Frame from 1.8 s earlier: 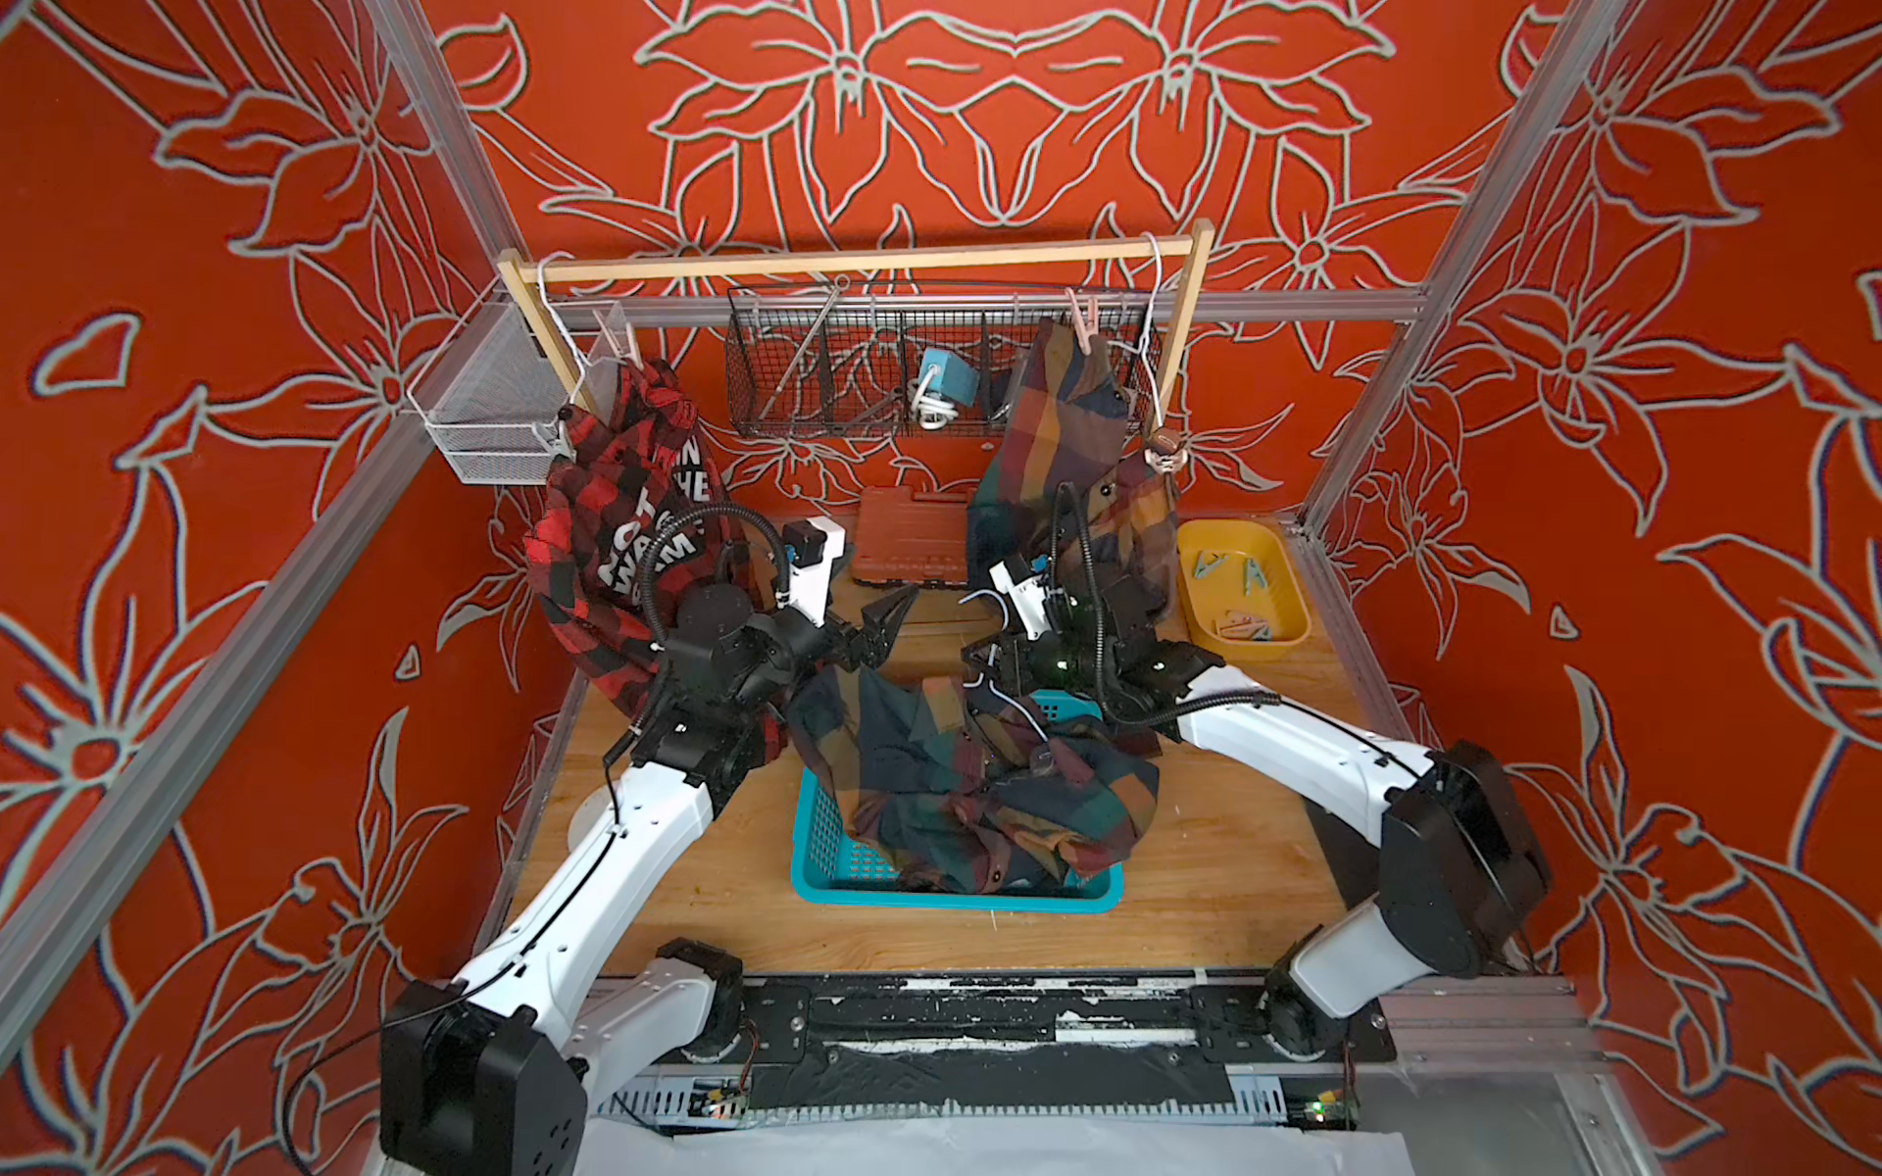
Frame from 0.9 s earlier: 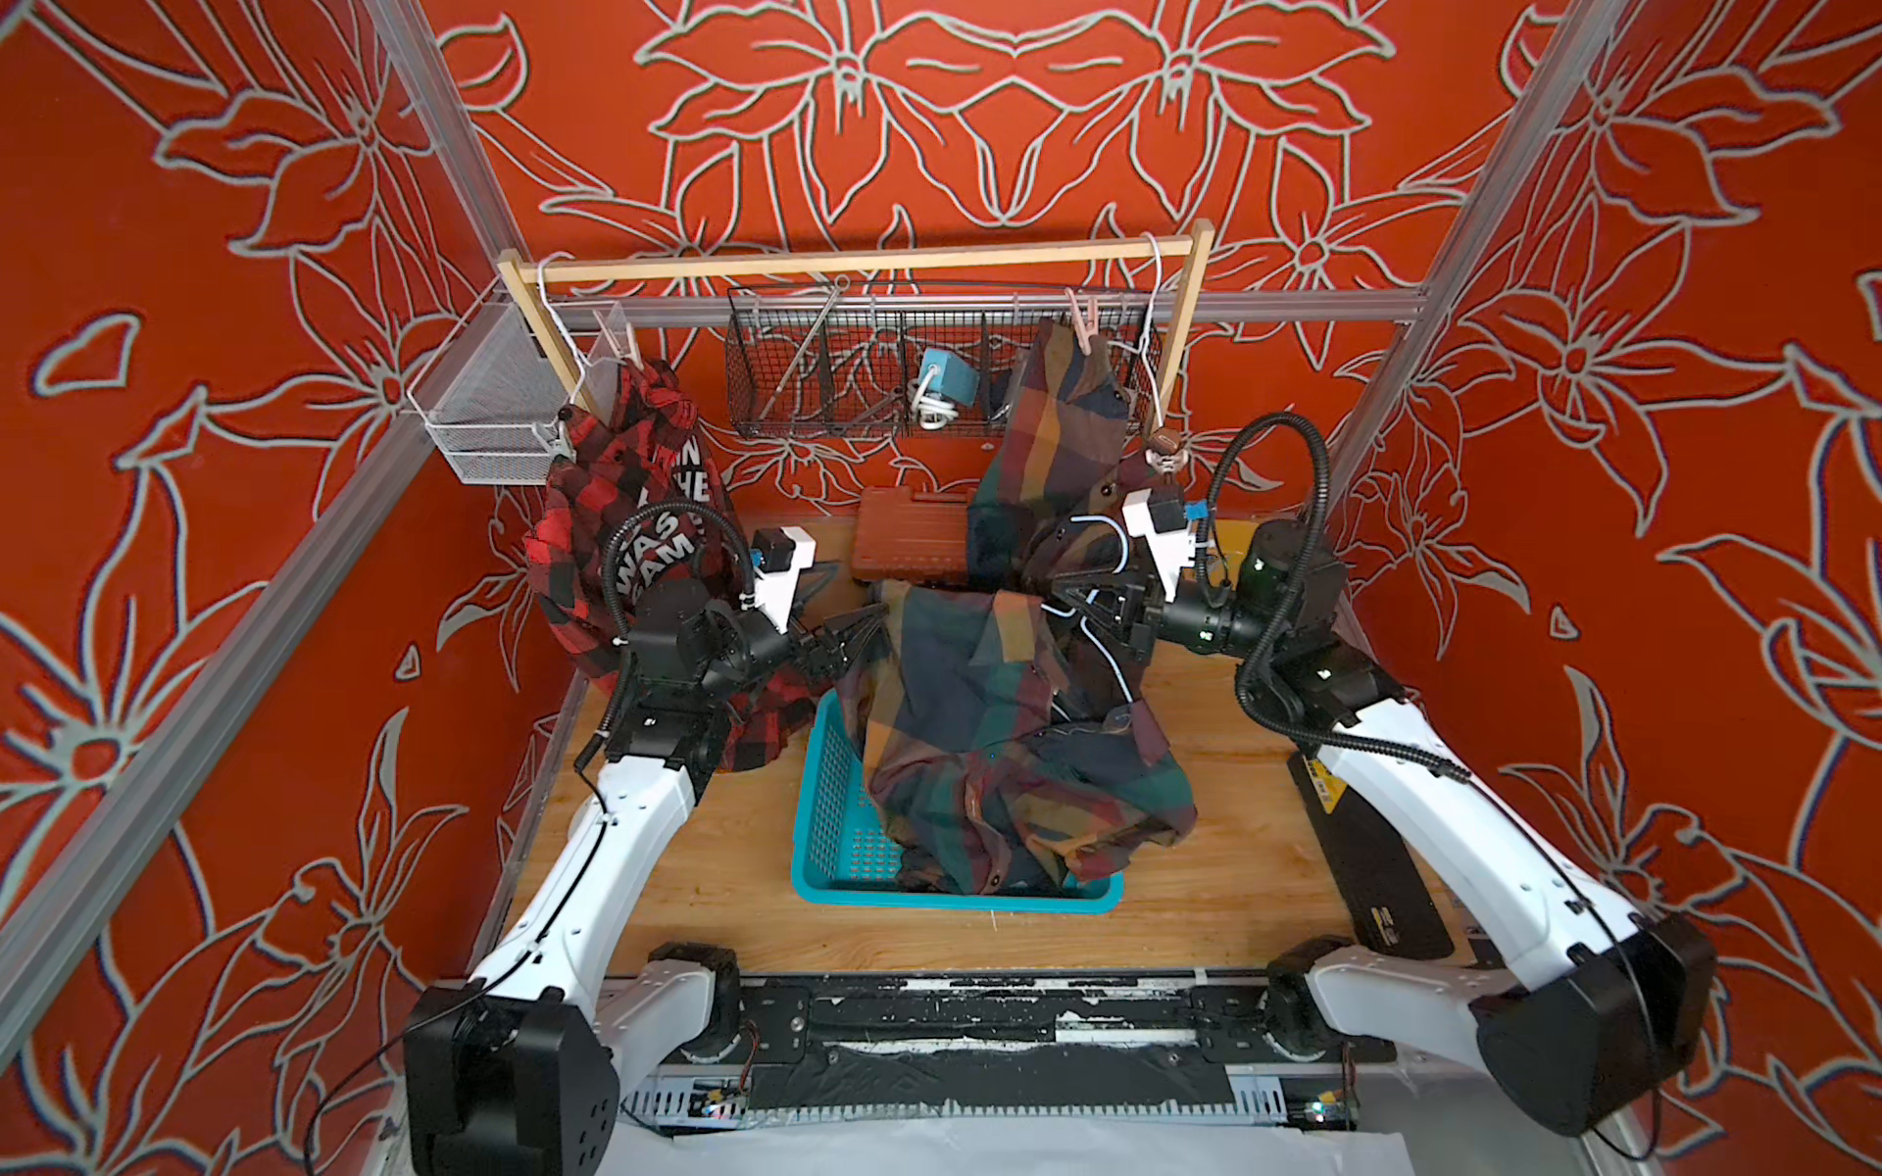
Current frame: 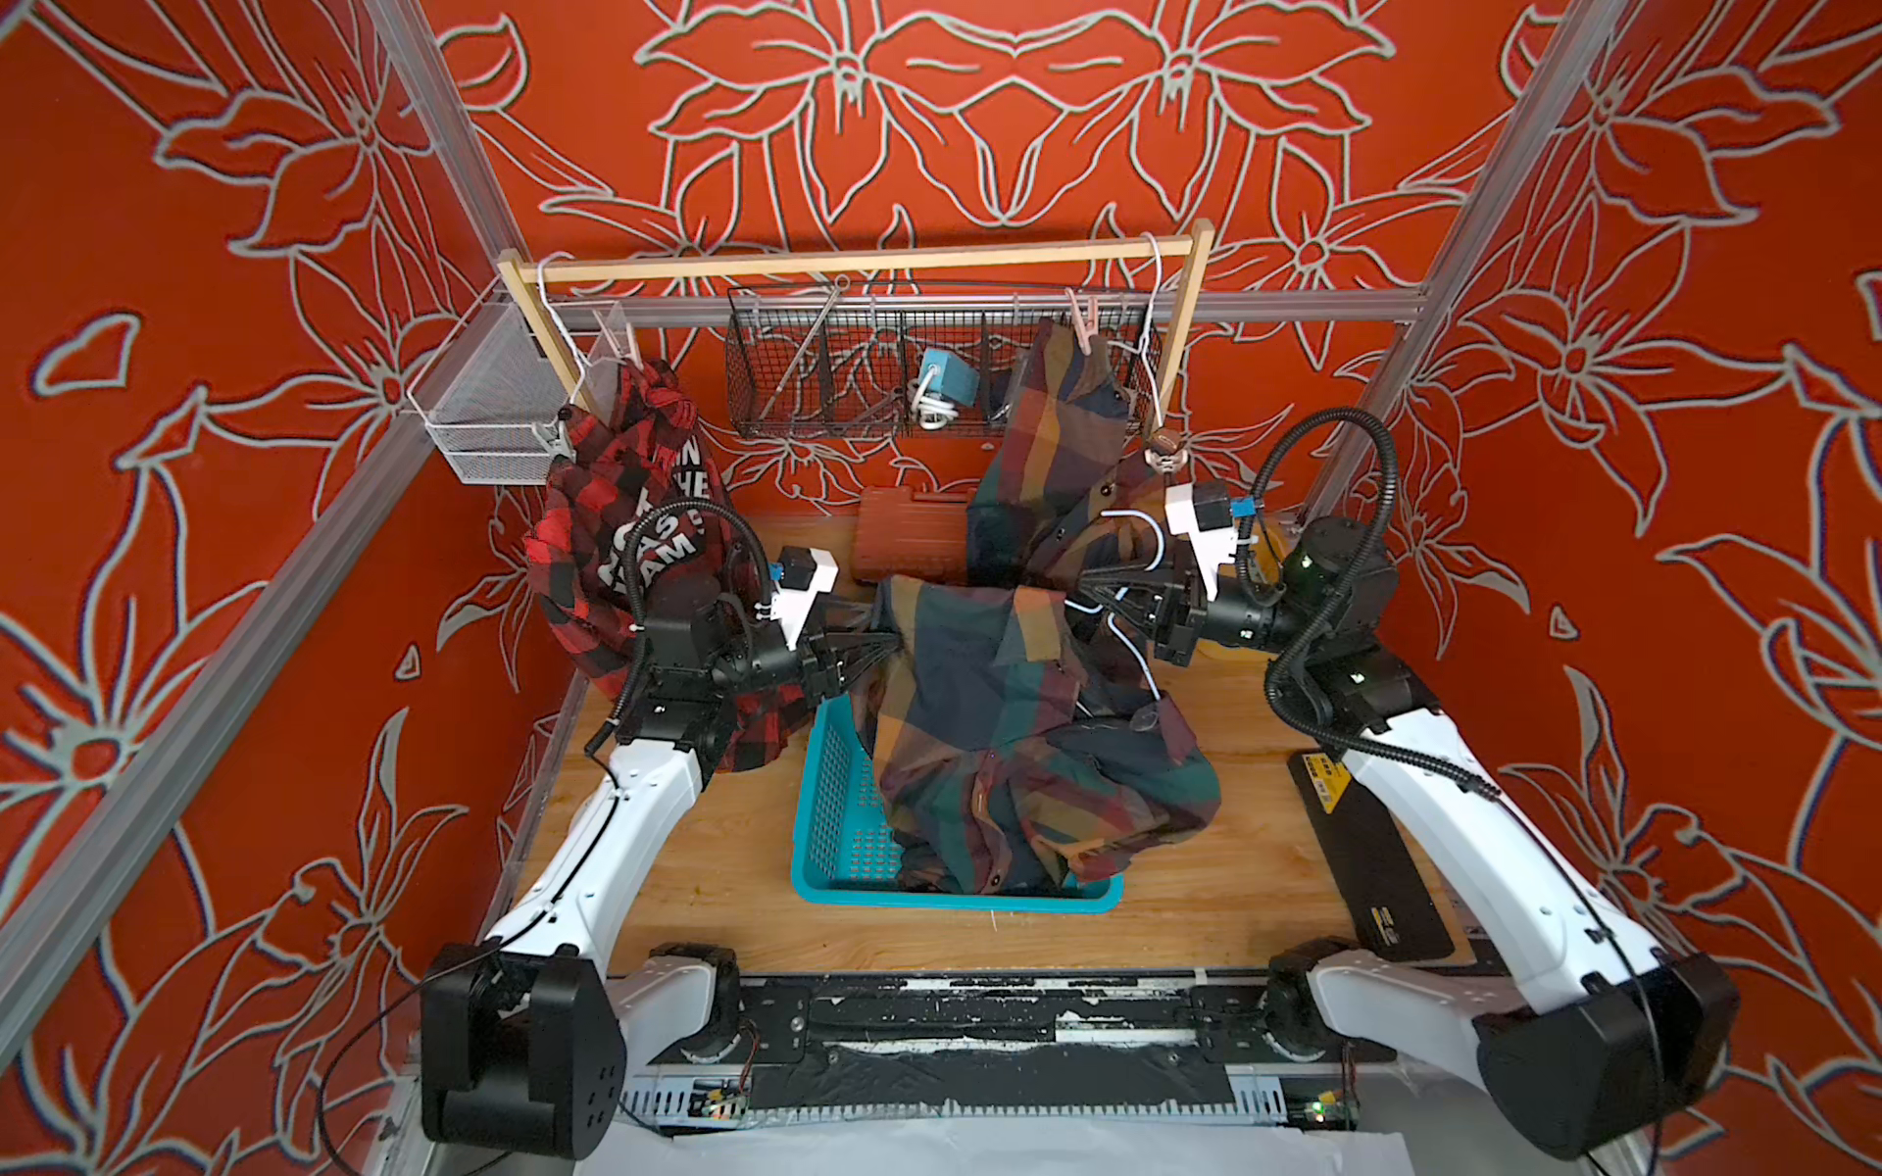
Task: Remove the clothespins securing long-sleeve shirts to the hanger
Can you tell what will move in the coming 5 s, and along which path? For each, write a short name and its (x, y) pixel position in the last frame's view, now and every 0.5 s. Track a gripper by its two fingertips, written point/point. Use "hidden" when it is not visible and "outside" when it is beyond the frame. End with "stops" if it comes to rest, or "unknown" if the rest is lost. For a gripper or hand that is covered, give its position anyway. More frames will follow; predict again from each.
left gripper: (903, 641)/(879, 600) (893, 626)/(882, 605) (849, 602)/(842, 589) (813, 610)/(806, 597) (797, 638)/(789, 621) (846, 639)/(813, 600) (874, 642)/(841, 608) (876, 642)/(861, 622) (849, 627)/(840, 616) (826, 627)/(818, 616) (826, 638)/(818, 626)
right gripper: (1079, 588)/(1079, 600) (1079, 590)/(1079, 602) (1079, 596)/(1079, 607) (1085, 605)/(1085, 617) (1097, 623)/(1097, 634) (1102, 610)/(1102, 622) (1109, 606)/(1109, 617) (1111, 605)/(1111, 617) (1109, 601)/(1109, 613) (1117, 593)/(1117, 605) (1137, 584)/(1137, 596)

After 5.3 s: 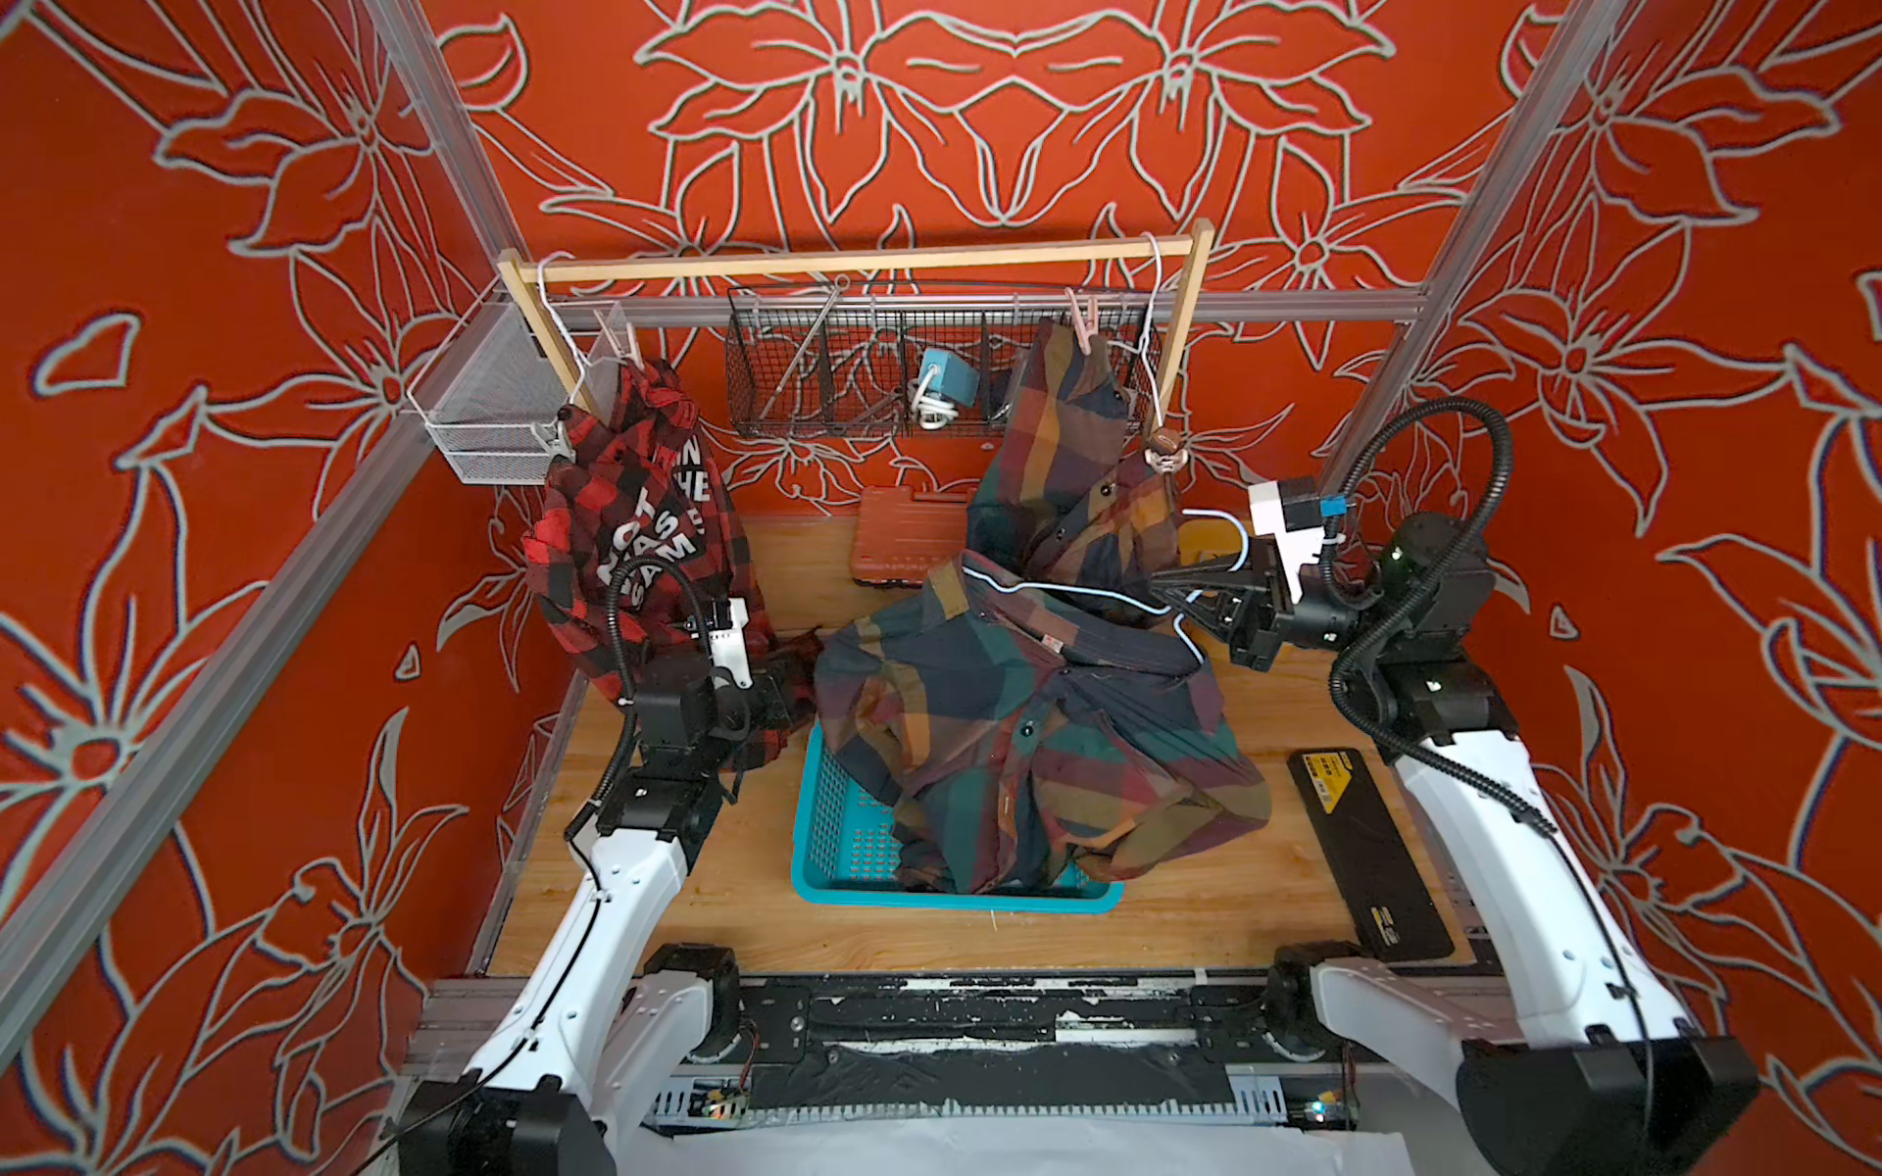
dark multicolour plaid shirt: (1035, 729) (1026, 750) (1019, 768) (1017, 770) (1019, 772) (1024, 775) stops
pale blue wire hanger: (1097, 600) (1076, 623) (1056, 643) (1053, 647) (1051, 650) (1046, 654) (1043, 653) (1041, 649) (1040, 645) stops
left gripper: (826, 644)/(818, 632) (866, 608)/(827, 582) (916, 586)/(872, 567) (929, 609)/(897, 597) (926, 627)/(895, 621) (921, 656)/(890, 656) (916, 690)/(893, 685) (915, 711)/(900, 699) (916, 707)/(903, 695) (917, 703)/(905, 692) (912, 722)/(900, 710)
right gripper: (1150, 579)/(1150, 591) (1114, 600)/(1114, 612) (1084, 618)/(1084, 630) stops

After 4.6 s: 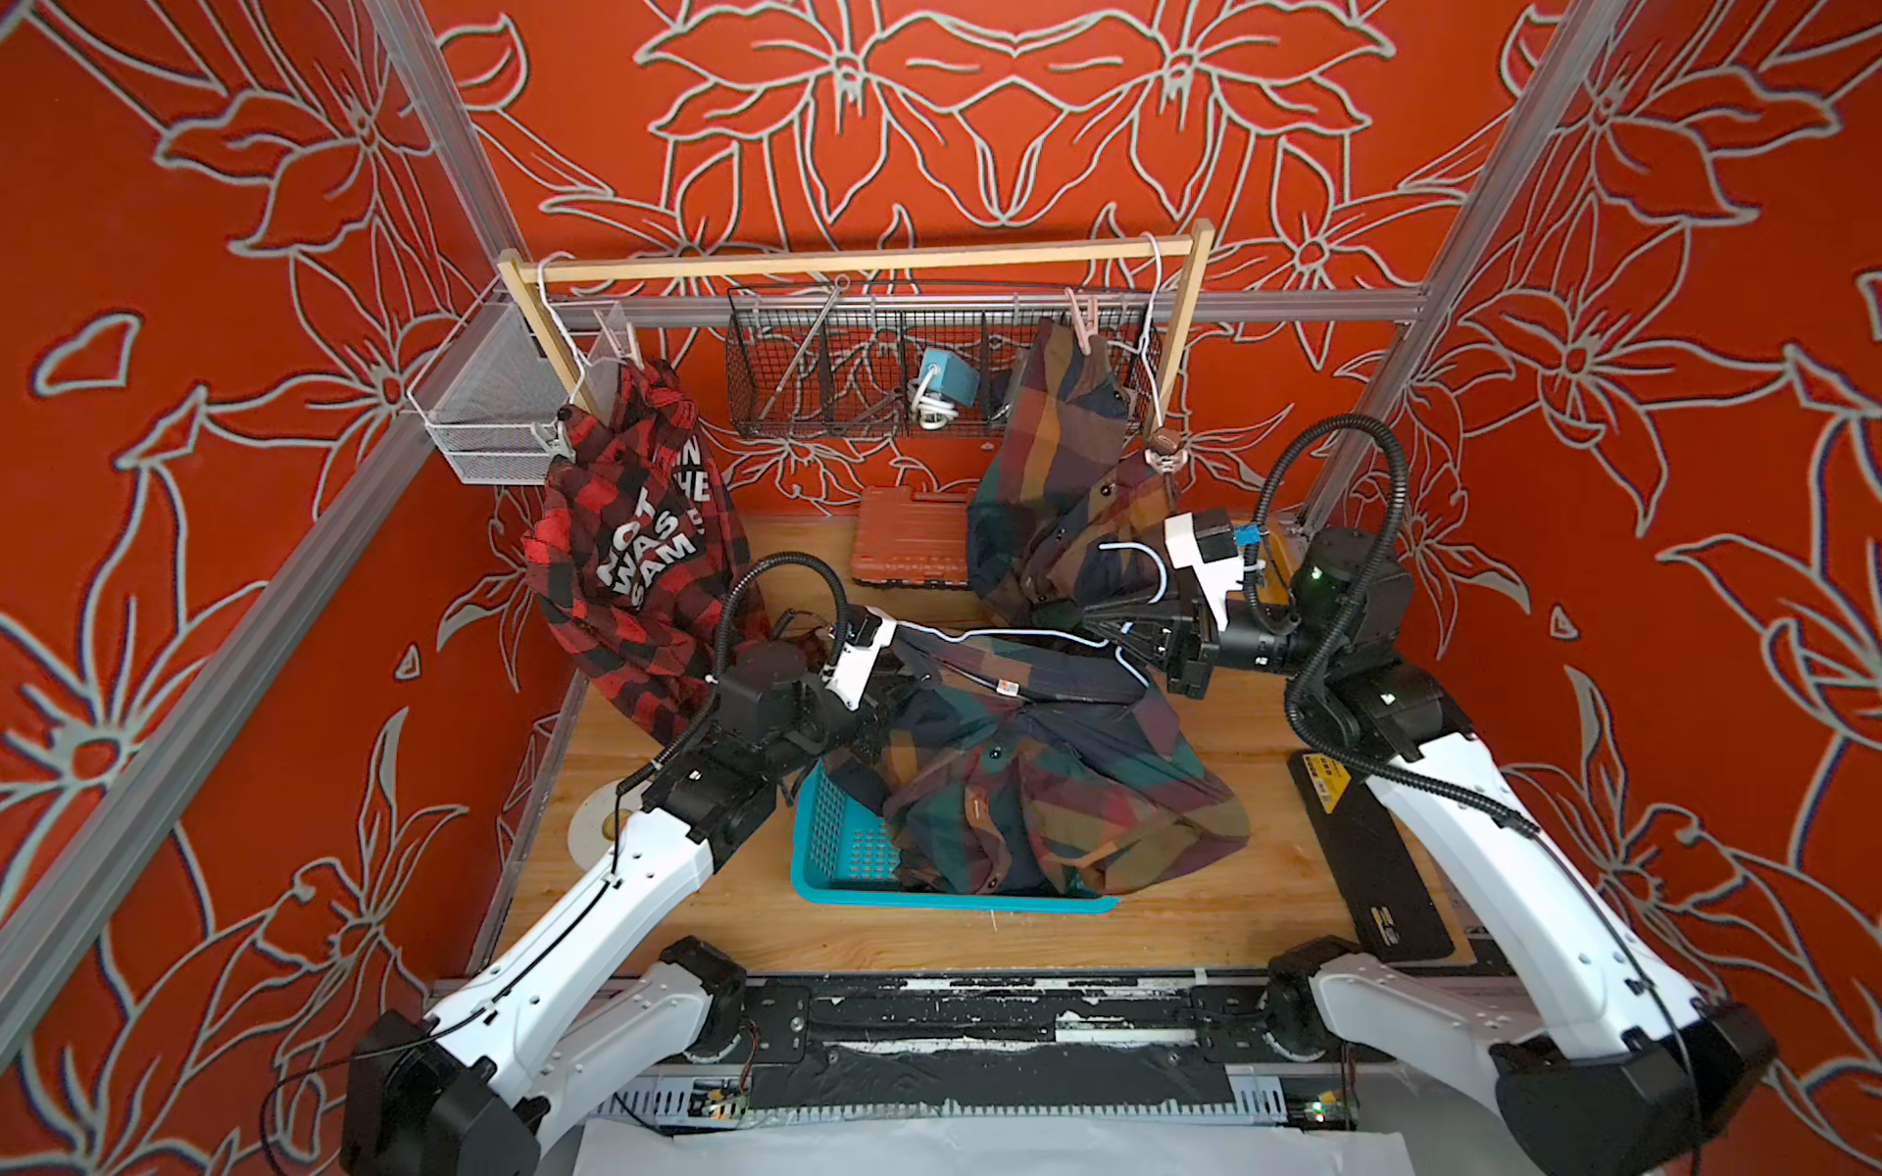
pale blue wire hanger: (1038, 641) (1025, 635) (1007, 643) (987, 668) (976, 687) (976, 693) (981, 675) (987, 651) (991, 626) (989, 597) (978, 584)
left gripper: (917, 703)/(906, 691) (910, 727)/(898, 715) (906, 736)/(890, 719) (937, 692)/(903, 669) (976, 706)/(935, 697) (966, 731)/(939, 727) (940, 718)/(922, 713) (913, 696)/(901, 689) (889, 676)/(883, 667) (876, 663)/(870, 654) (862, 657)/(857, 648)
right gripper: (1082, 614)/(1082, 626) (1073, 611)/(1073, 623) (1055, 614)/(1055, 626) (1029, 631)/(1029, 643) (1017, 647)/(1019, 659) (1015, 650)/(1020, 664) (1057, 669)/(1064, 688) (1110, 692)/(1118, 717) (1152, 723)/(1160, 753) (1134, 765)/(1139, 796) (1068, 755)/(1072, 782)

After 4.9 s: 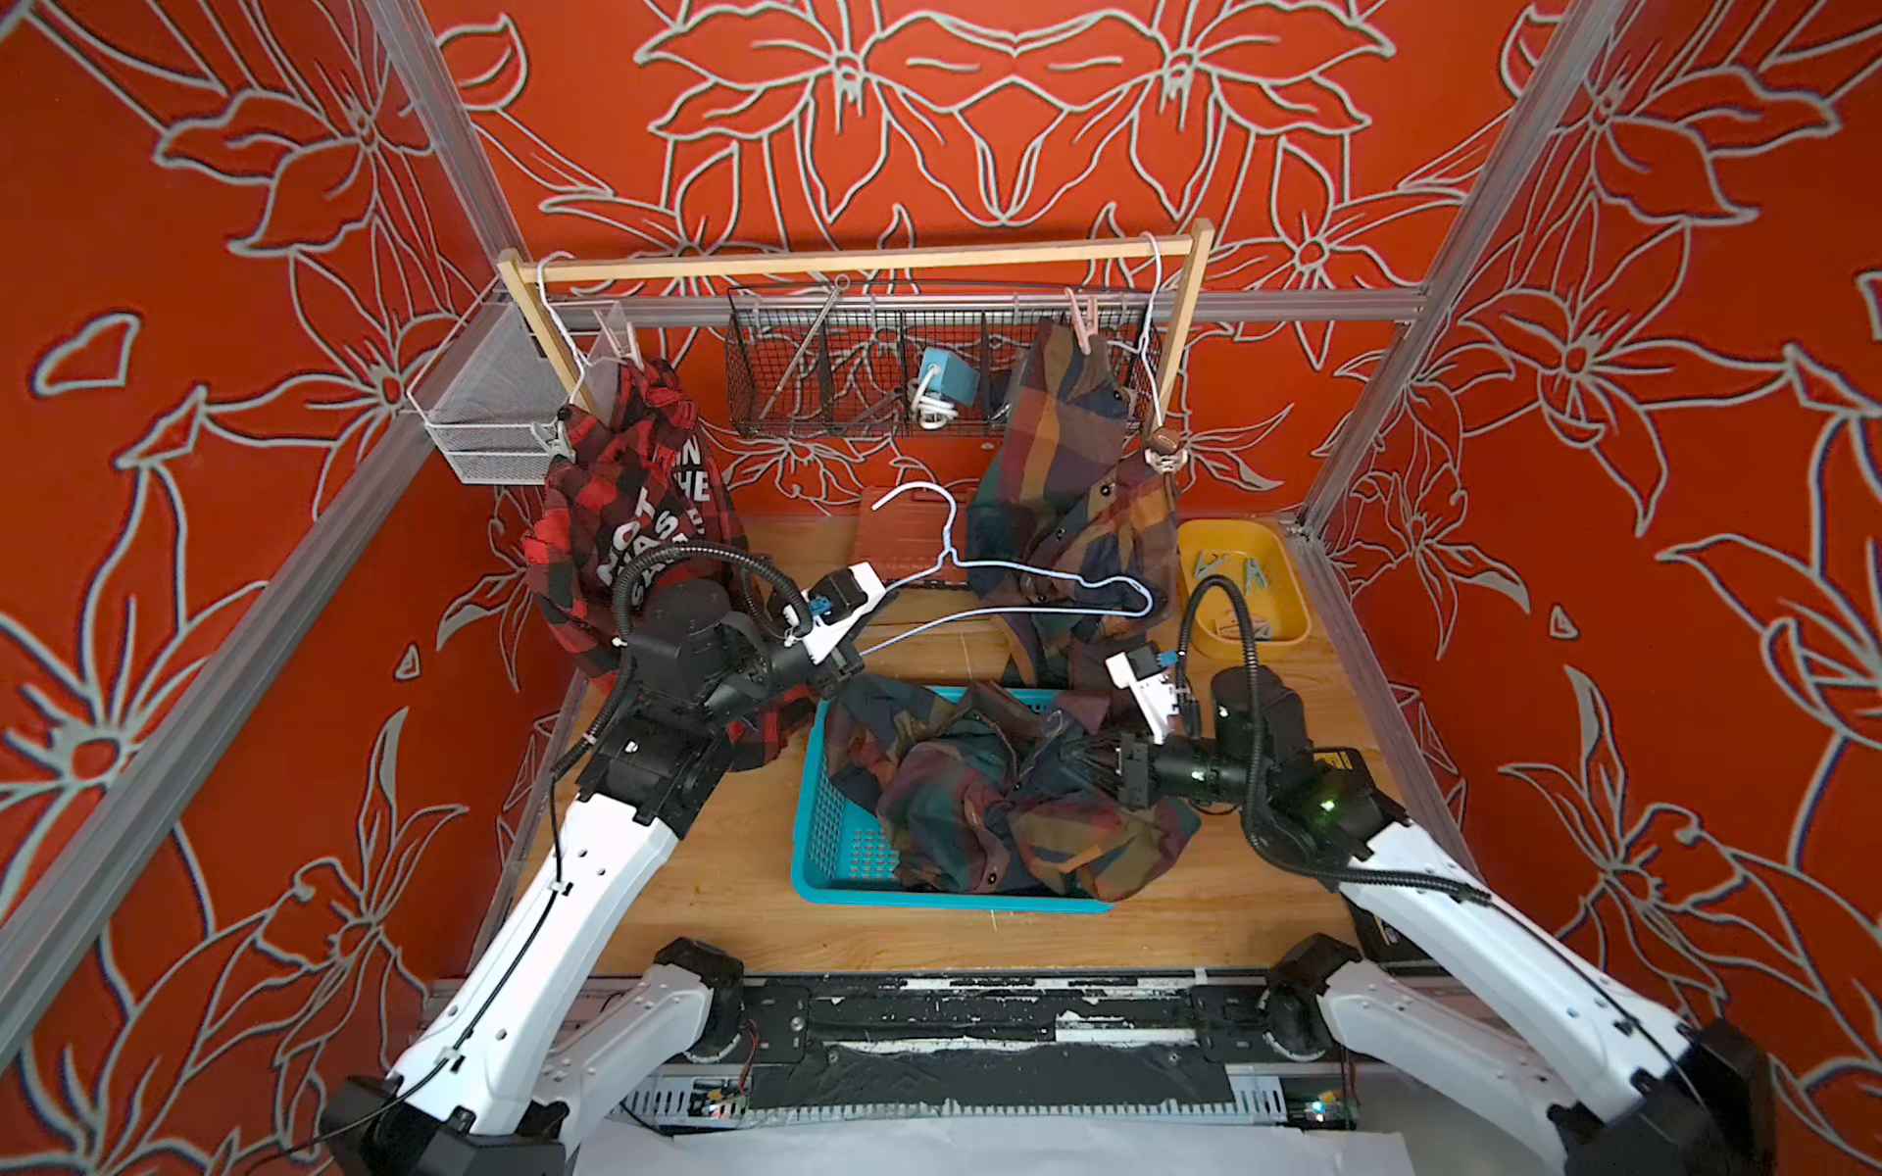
pale blue wire hanger: (979, 585) (974, 582) (969, 579) (965, 579) (966, 592) (968, 606) (970, 590) (973, 574) (1020, 512) (985, 410) (952, 329)
left gripper: (862, 659)/(856, 650) (866, 651)/(860, 642) (870, 644)/(864, 635) (877, 635)/(870, 625) (896, 619)/(880, 605) (914, 603)/(891, 585) (917, 608)/(884, 573) (920, 613)/(878, 561) (906, 593)/(846, 528) (886, 588)/(815, 525) (882, 590)/(809, 533)
right gripper: (1070, 756)/(1073, 782) (1061, 752)/(1065, 784) (1051, 749)/(1056, 786) (1053, 734)/(1058, 776) (1098, 673)/(1096, 716) (1144, 612)/(1135, 656) (1137, 621)/(1134, 650) (1131, 630)/(1132, 645) (1169, 602)/(1172, 613) (1127, 516)/(1130, 528) (1074, 443)/(1077, 455)

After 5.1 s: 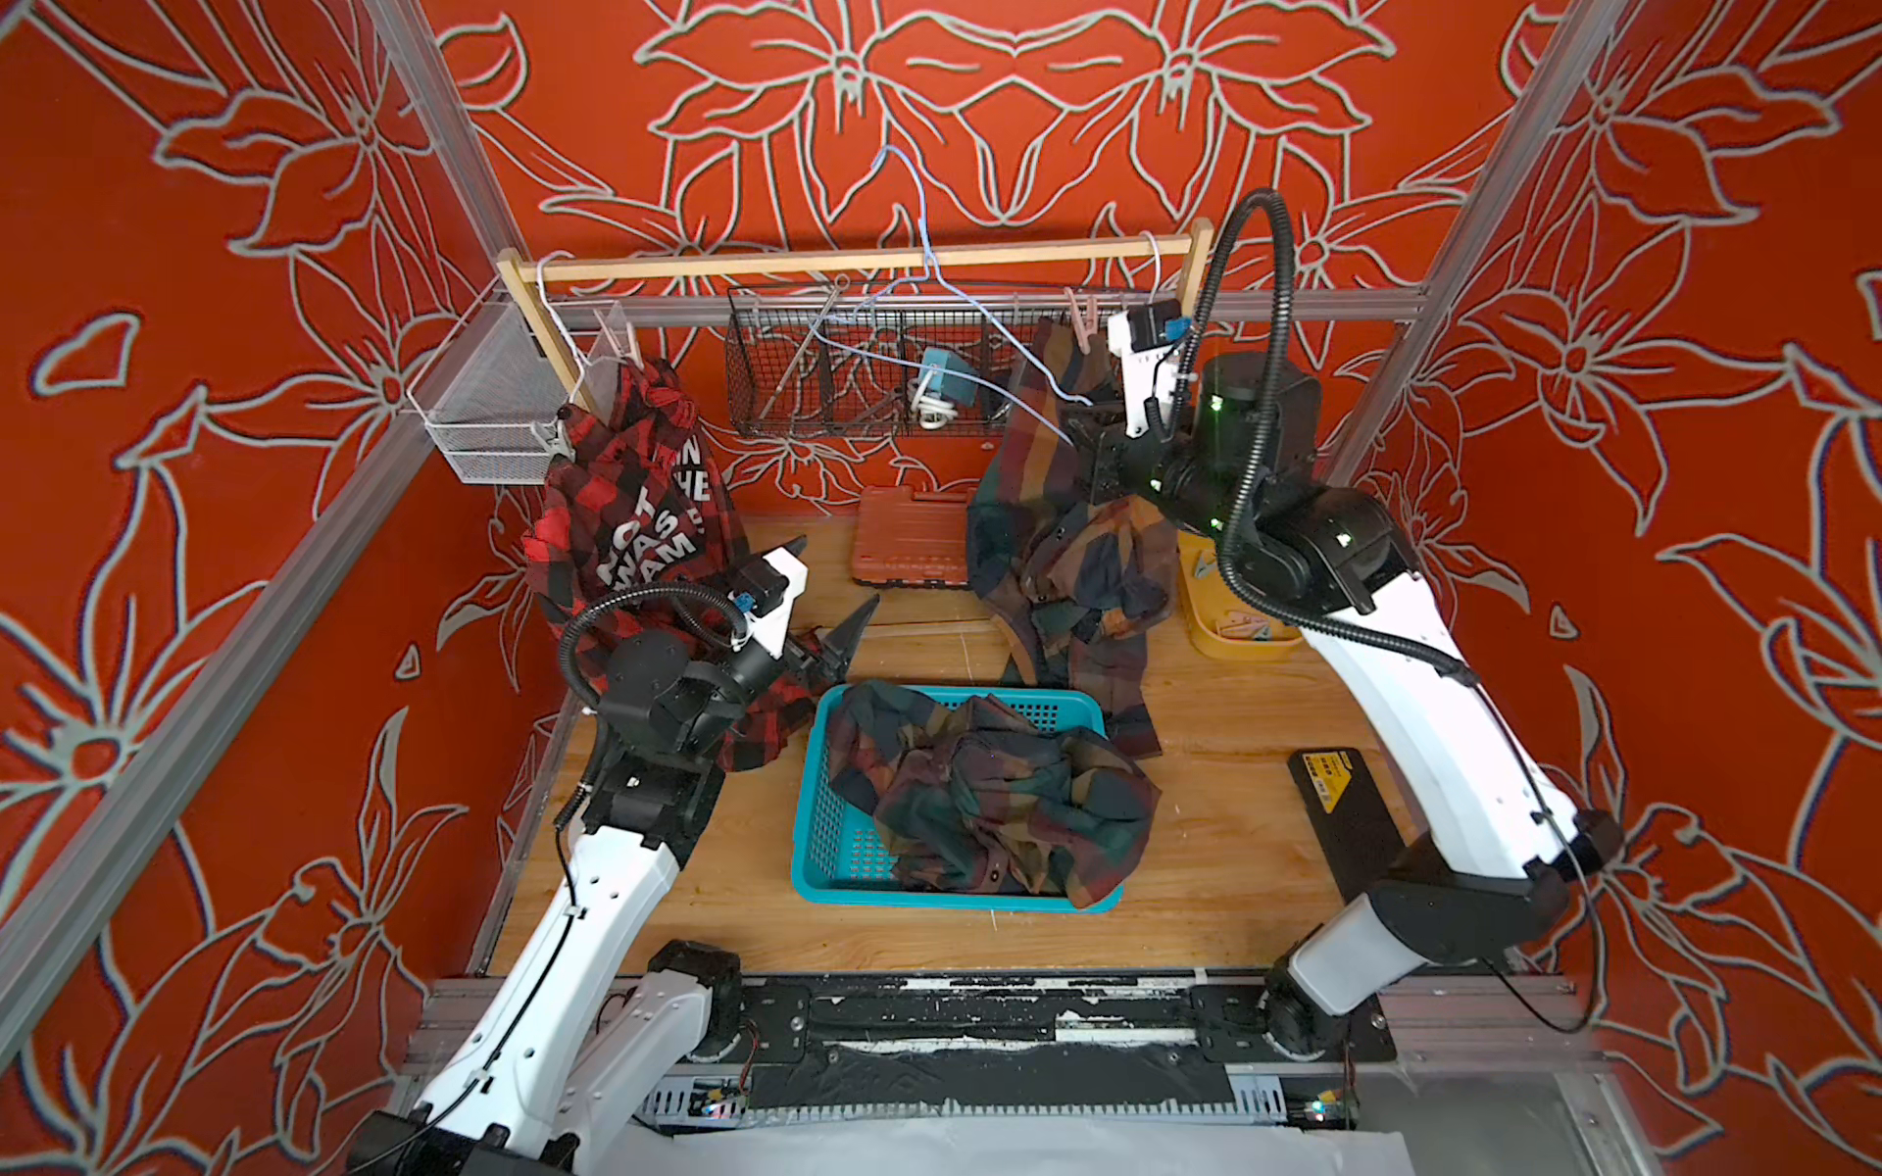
pale blue wire hanger: (947, 315) (920, 357) (895, 393) (860, 402) (867, 410) (876, 417) (868, 420) (865, 420) (879, 419) (874, 410) (872, 404)
pink clothespin: (1082, 320) (1082, 320) (1082, 320) (1082, 320) (1082, 320) (1082, 320) (1057, 322) (1039, 309) (1056, 288) (1060, 300) (1057, 325)
pale pink clothespin: hidden hidden hidden (1159, 459) (1159, 459) (1159, 459) (1163, 457) (1179, 447) (1212, 441) (1230, 465) (1237, 494)
left gripper: (882, 591)/(809, 535) (884, 597)/(811, 539) (885, 600)/(812, 541) (885, 602)/(812, 543) (885, 603)/(814, 544) (887, 603)/(815, 544) (890, 604)/(816, 545) (897, 609)/(826, 549) (920, 625)/(856, 567) (947, 633)/(893, 598) (961, 618)/(927, 594)
right gripper: (1064, 429)/(1067, 441) (1039, 448)/(1042, 462) (1020, 473)/(1030, 510) (1088, 479)/(1095, 521) (1157, 512)/(1166, 551) (1145, 520)/(1154, 561) (1138, 517)/(1144, 550) (1152, 506)/(1155, 529) (1176, 501)/(1179, 522) (1190, 523)/(1193, 542) (1196, 550)/(1199, 567)

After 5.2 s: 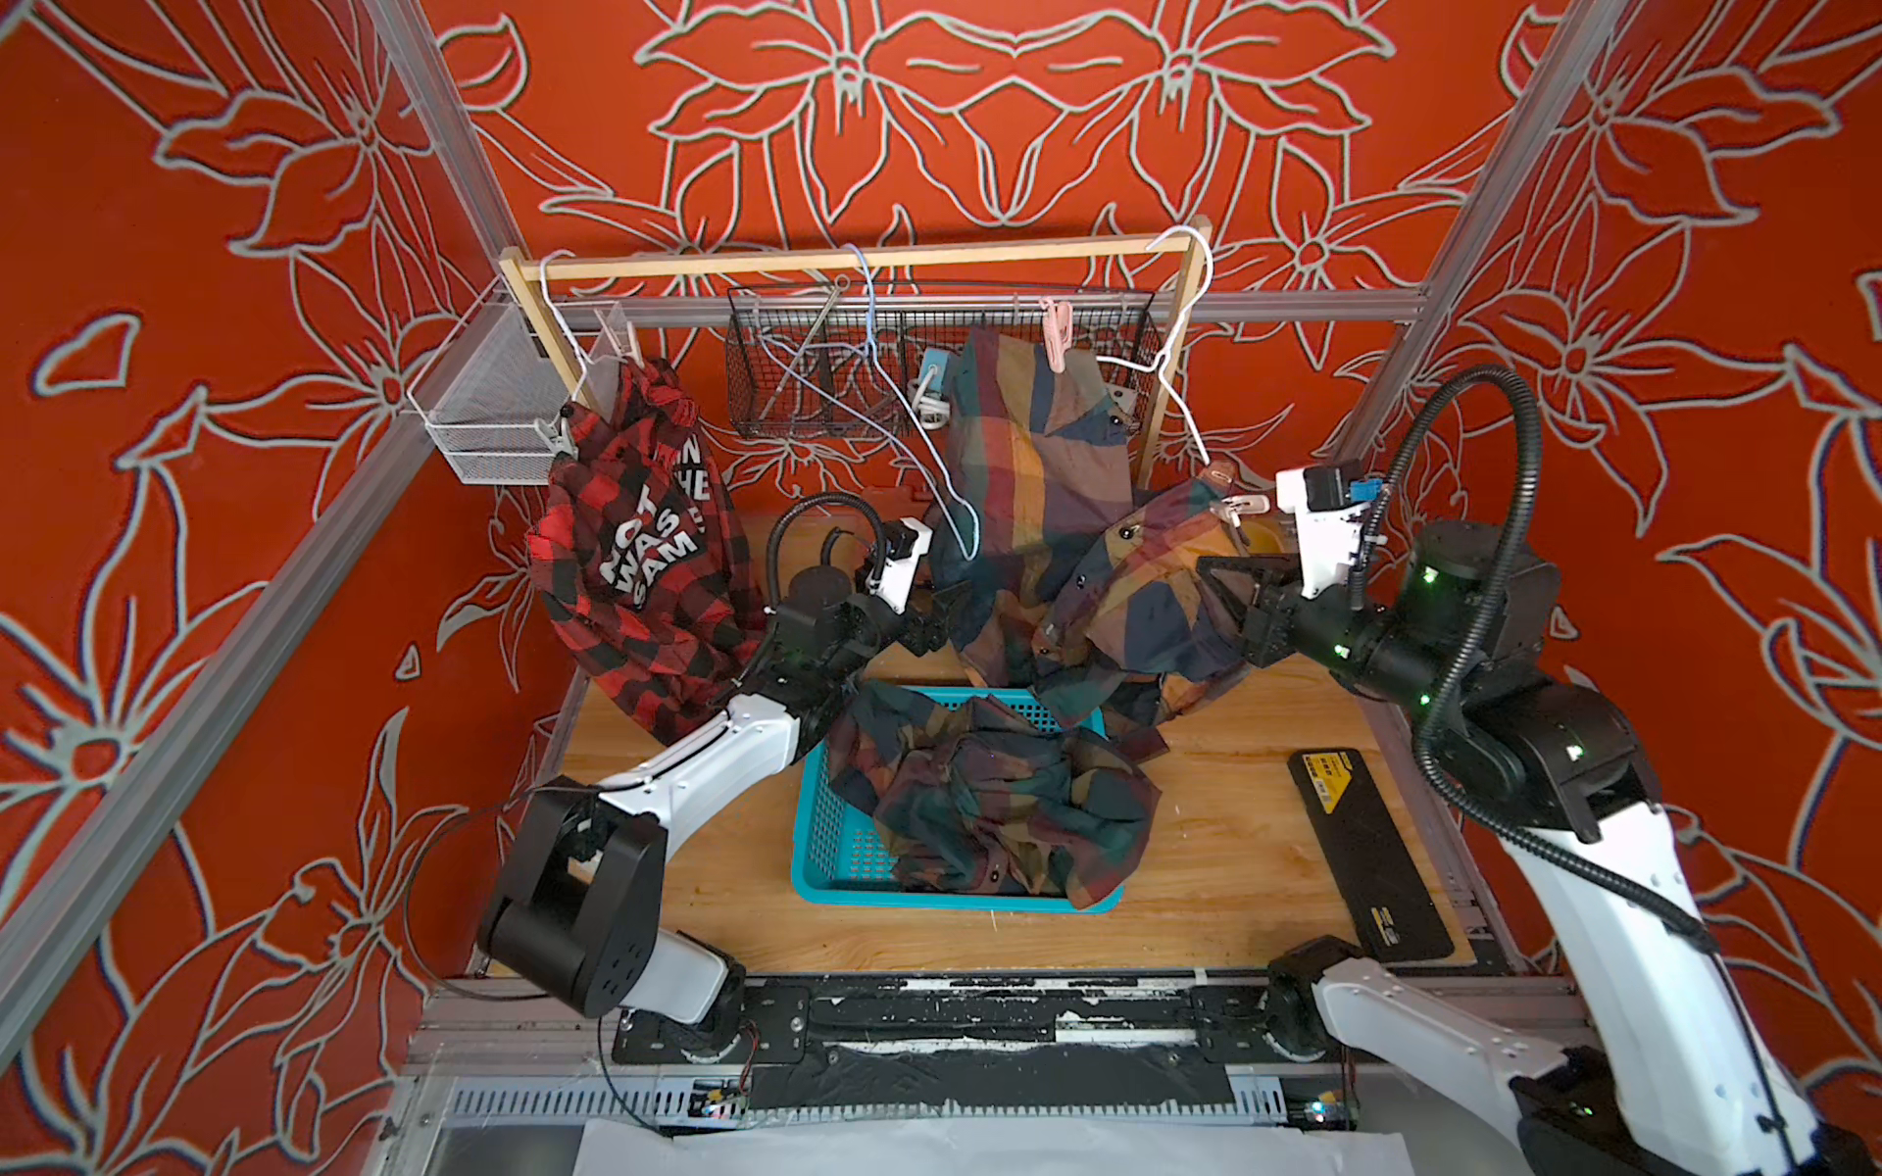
pale blue wire hanger: (873, 403) (879, 406) (894, 409) (893, 405) (870, 404) (847, 403) (803, 403) (780, 408) (781, 417) (818, 429) (794, 415)
dark multicolour plaid shirt: (1094, 550) (1082, 549) (1065, 513) (1033, 456) (999, 399) (965, 341) (939, 503) (947, 635) (974, 729) (994, 741) (994, 753)
white wire hanger: (1132, 385) (1116, 386) (1101, 313) (1072, 212) (1018, 153) (965, 94) (946, 275) (943, 438) (956, 563) (988, 585) (982, 609)
pink clothespin: (1056, 335) (1035, 336) (1003, 253) (952, 136) (878, 73) (803, 9) (820, 208) (840, 391) (867, 534) (909, 559) hidden
pale pink clothespin: (1241, 506) (1224, 512) (1214, 452) (1203, 373) (1168, 335) (1132, 297) (1094, 433) (1074, 556) (1073, 651) (1103, 670) (1097, 685)
left gripper: (965, 609)/(941, 585) (1012, 589)/(997, 567) (1039, 566)/(1027, 547) (1038, 551)/(1026, 530) (1023, 555)/(1012, 533) (1009, 559)/(997, 535) (979, 666)/(967, 642) (970, 730)/(957, 706) (972, 749)/(952, 725) (968, 700)/(920, 676) (1029, 629)/(982, 603)
right gripper: (1200, 562)/(1203, 579) (1180, 566)/(1183, 584) (1160, 509)/(1163, 527) (1137, 440)/(1140, 458) (1098, 406)/(1101, 426) (1059, 373)/(1062, 394) (1038, 499)/(1041, 518) (1036, 612)/(1040, 628) (1050, 696)/(1056, 711) (1082, 709)/(1088, 723) (1079, 723)/(1085, 738)

